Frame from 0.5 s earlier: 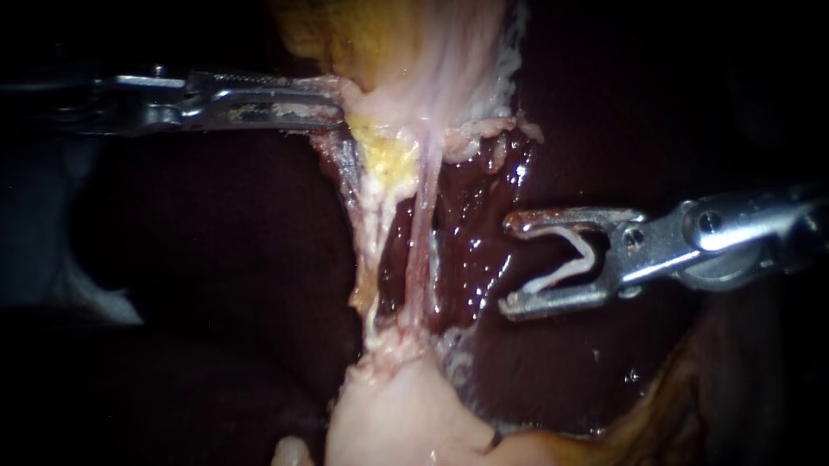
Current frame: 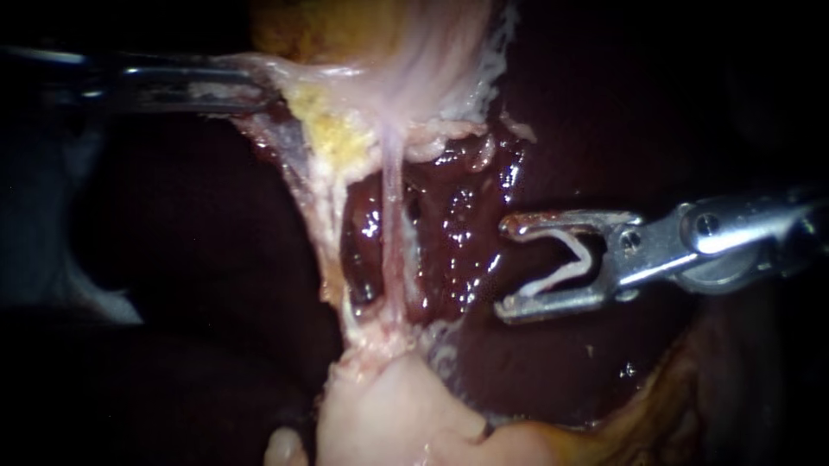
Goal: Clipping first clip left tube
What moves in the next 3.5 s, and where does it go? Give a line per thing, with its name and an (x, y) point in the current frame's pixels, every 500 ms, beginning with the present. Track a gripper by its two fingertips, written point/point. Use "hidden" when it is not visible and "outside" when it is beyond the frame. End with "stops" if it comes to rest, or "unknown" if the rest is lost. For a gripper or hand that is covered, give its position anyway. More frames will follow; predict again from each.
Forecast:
white surgical clip: (560, 261) (475, 282) (391, 303) (383, 287) (332, 324) (308, 333) (288, 343) (277, 349)
right gripper: (503, 225)/(497, 311) (425, 249)/(418, 329) (348, 273)/(339, 348) (341, 260)/(333, 331) (291, 294)/(282, 366) (268, 308)/(253, 376) (249, 320)/(233, 386) (238, 328)/(222, 392)

